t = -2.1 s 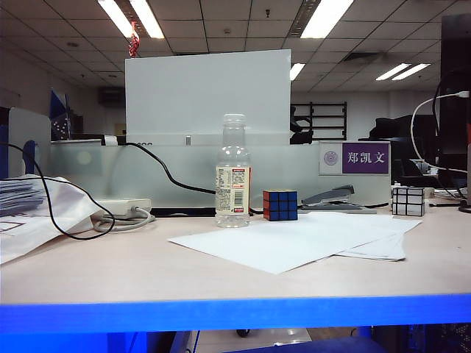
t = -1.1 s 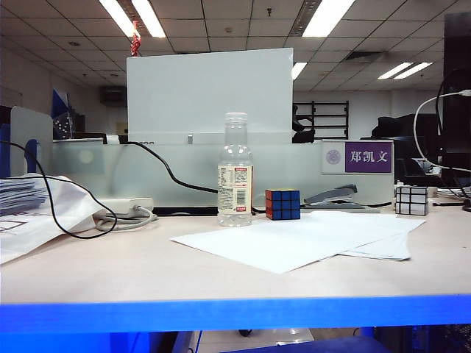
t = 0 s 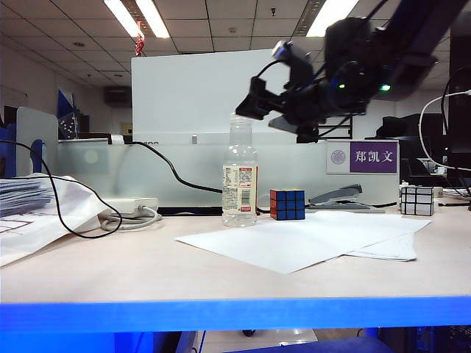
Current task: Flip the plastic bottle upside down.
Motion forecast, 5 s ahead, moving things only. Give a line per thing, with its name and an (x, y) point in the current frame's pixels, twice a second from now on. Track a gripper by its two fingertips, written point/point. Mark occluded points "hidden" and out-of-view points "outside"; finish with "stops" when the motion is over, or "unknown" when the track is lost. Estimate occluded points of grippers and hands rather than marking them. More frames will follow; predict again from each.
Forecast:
clear plastic bottle: (240, 171) (236, 171) (237, 170) (219, 136) (201, 102) (179, 42) hidden hidden hidden hidden hidden
robot's right gripper: (235, 112)/(268, 125) (215, 144)/(249, 153) (209, 135)/(243, 142) (217, 137)/(252, 143) (225, 133)/(238, 139) (205, 33)/(200, 52) outside outside stops

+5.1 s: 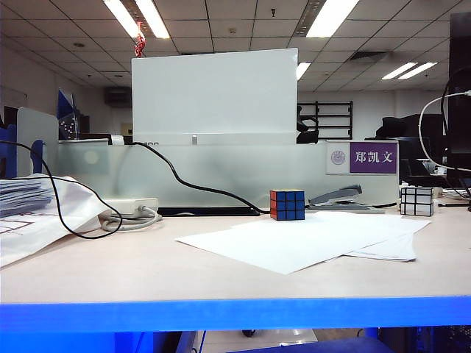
clear plastic bottle: hidden hidden hidden hidden (52, 0) (87, 14) (121, 37) (147, 104) (172, 147) (174, 147) (176, 161)
robot's left gripper: outside outside outside outside outside outside outside (154, 76)/(163, 68) (182, 111)/(191, 105) (182, 109)/(190, 104) (183, 125)/(192, 121)
robot's right gripper: outside outside outside outside outside outside (255, 26)/(254, 27) (262, 111)/(262, 112) (265, 133)/(264, 134) (271, 138)/(271, 140) (272, 142)/(272, 143)

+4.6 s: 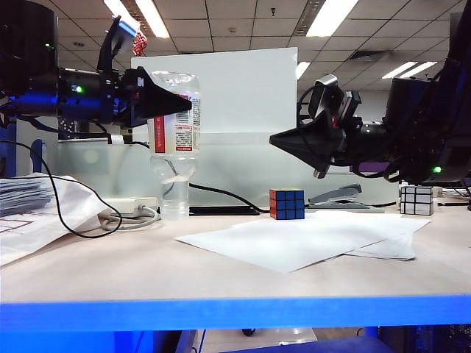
clear plastic bottle: (174, 146) (176, 166) (177, 168) (178, 169) stops
robot's left gripper: (182, 109)/(190, 104) (184, 127)/(192, 123) (185, 132)/(193, 128) (185, 132)/(193, 128) (181, 133)/(198, 126) (179, 130)/(200, 120) (174, 95)/(195, 86) outside outside stops
robot's right gripper: (271, 140)/(271, 141) (272, 142)/(272, 143) (272, 142)/(272, 143) (272, 142)/(272, 143) (272, 141)/(272, 142) (272, 141)/(272, 143) (272, 142)/(272, 143) (269, 101)/(269, 103) outside outside outside

